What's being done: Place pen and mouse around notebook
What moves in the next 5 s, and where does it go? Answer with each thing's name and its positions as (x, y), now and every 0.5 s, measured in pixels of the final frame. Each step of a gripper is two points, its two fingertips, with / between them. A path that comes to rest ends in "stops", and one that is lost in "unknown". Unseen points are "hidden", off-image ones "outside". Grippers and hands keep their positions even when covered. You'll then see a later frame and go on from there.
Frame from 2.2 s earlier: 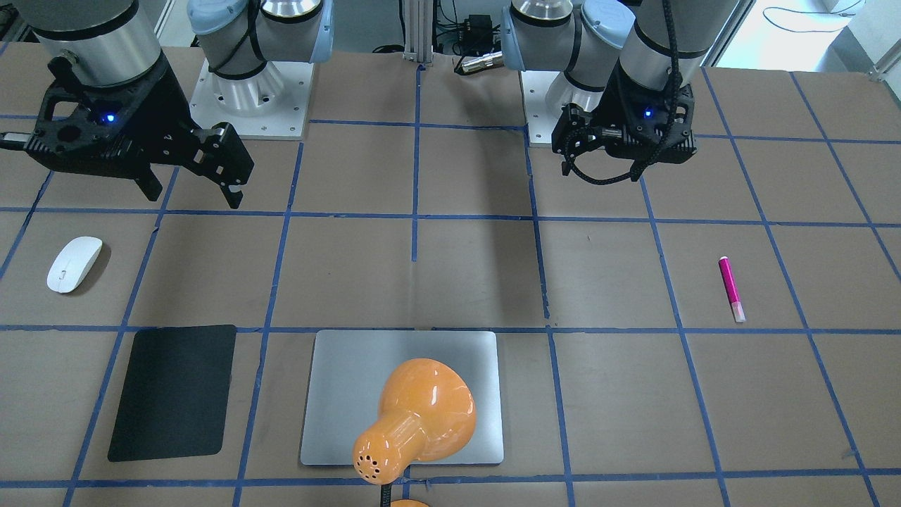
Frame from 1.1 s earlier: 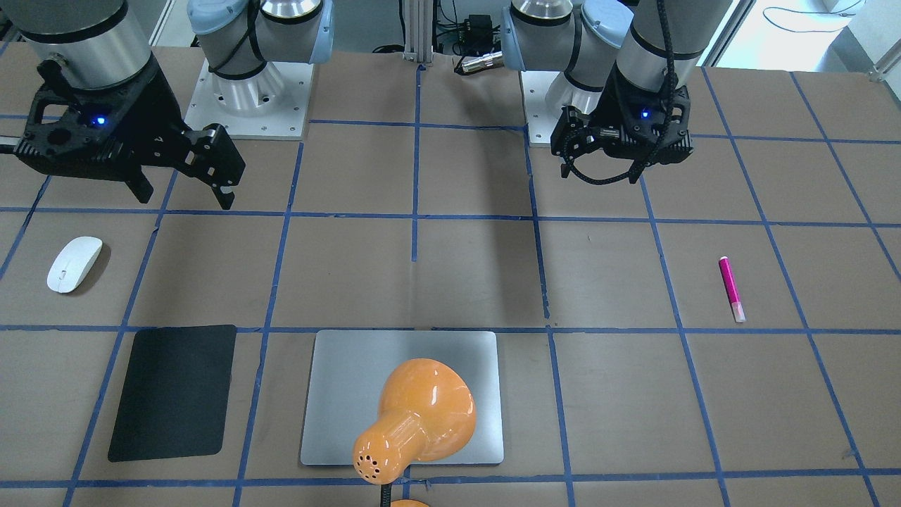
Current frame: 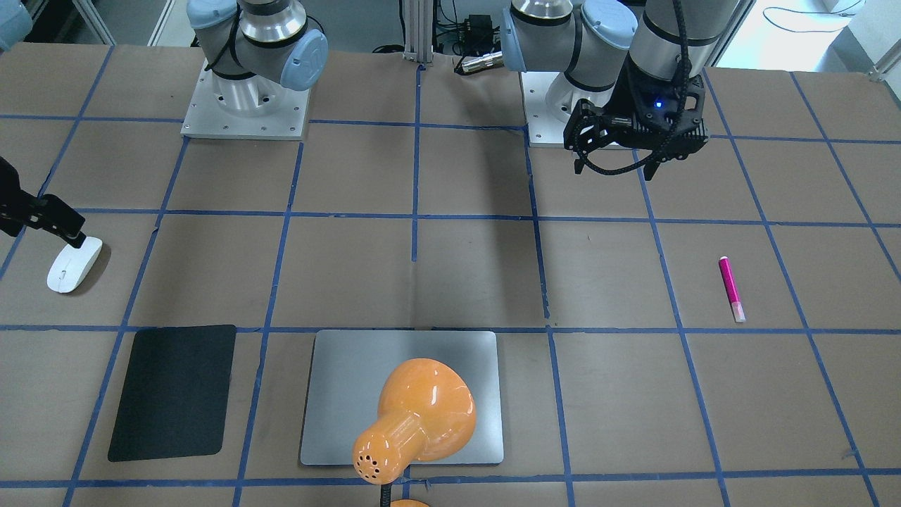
white computer mouse: (75, 263) (75, 263) (75, 263) (75, 263) (72, 263) (67, 278) (65, 323) (93, 355) (134, 383) (166, 404) (167, 401)
robot's left gripper: (644, 178)/(581, 173) (733, 195)/(674, 195) (802, 224)/(747, 224) (795, 266)/(746, 267) (774, 293)/(729, 293) (756, 294)/(715, 293) (750, 290)/(712, 290) (749, 289)/(712, 289) (743, 290)/(713, 290) (735, 291)/(718, 290) (737, 288)/(729, 288)
robot's right gripper: (79, 243)/(21, 233) (81, 260)/(31, 249) (85, 263)/(38, 253) (93, 264)/(49, 254) (94, 270)/(54, 261) (84, 272)/(54, 266) (80, 311)/(42, 309) (157, 385)/(116, 391) (181, 397)/(142, 404) (192, 392)/(146, 401) (190, 377)/(135, 385)

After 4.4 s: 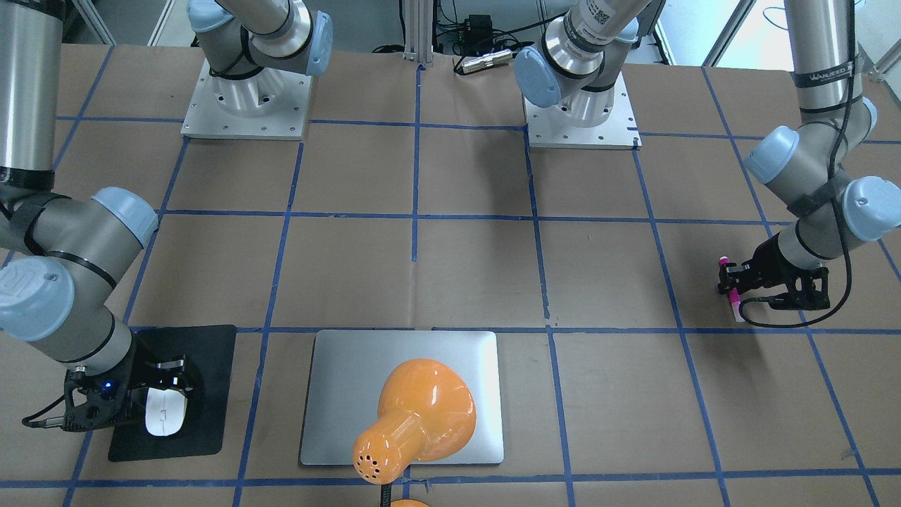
pink pen: (731, 289) (733, 290) (735, 292) (699, 300) (626, 306) (550, 302) (474, 297) (436, 293) (417, 289) stops
robot's left gripper: (738, 290)/(716, 290) (733, 288)/(725, 288) (746, 289)/(738, 291) (702, 303)/(695, 306) (625, 312)/(618, 316) (534, 309)/(528, 315) (468, 299)/(463, 305) (434, 293)/(430, 300) (420, 286)/(416, 293) (426, 277)/(415, 301) (490, 290)/(460, 324)
robot's right gripper: (190, 393)/(147, 401) (193, 384)/(139, 392) (179, 326)/(121, 328) (185, 235)/(122, 232) (216, 185)/(148, 177) (257, 180)/(190, 170) (260, 179)/(188, 169) (259, 187)/(185, 181) stops

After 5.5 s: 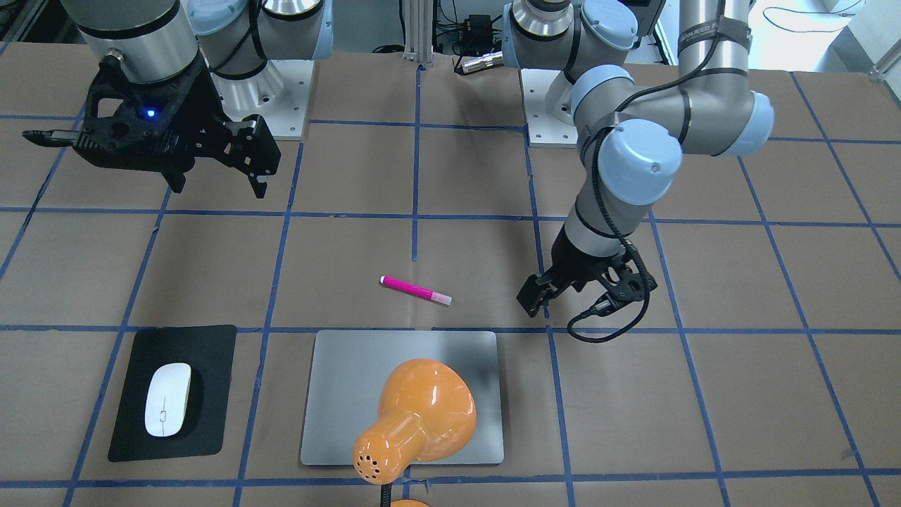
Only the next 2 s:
robot's left gripper: (571, 289)/(529, 312) (653, 267)/(602, 279) (677, 217)/(619, 225) (651, 200)/(590, 204) (649, 191)/(587, 193)

